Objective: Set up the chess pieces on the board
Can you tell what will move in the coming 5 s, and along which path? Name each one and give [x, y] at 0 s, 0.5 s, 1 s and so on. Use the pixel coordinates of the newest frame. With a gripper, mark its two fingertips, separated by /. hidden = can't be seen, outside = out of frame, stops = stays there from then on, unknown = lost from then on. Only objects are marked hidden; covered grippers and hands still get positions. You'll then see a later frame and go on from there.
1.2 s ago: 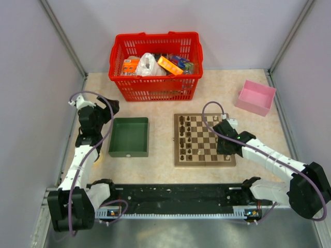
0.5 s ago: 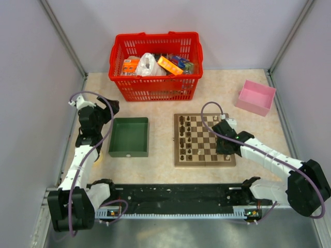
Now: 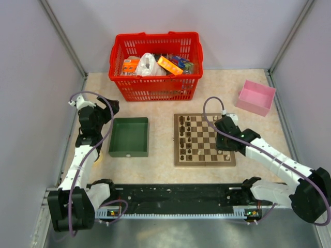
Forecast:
white chess pawn: [199, 152] [199, 152] hidden hidden hidden hidden hidden hidden hidden hidden [220, 151]
robot's right gripper: [218, 146]/[223, 146] [200, 146]/[207, 146] [196, 150]/[201, 149] [197, 150]/[200, 150] [197, 151]/[200, 150] [199, 151]/[201, 151] [215, 155]/[217, 155] [221, 155]/[222, 156] [221, 156]/[223, 156] [220, 154]/[224, 155] [218, 131]/[232, 133]

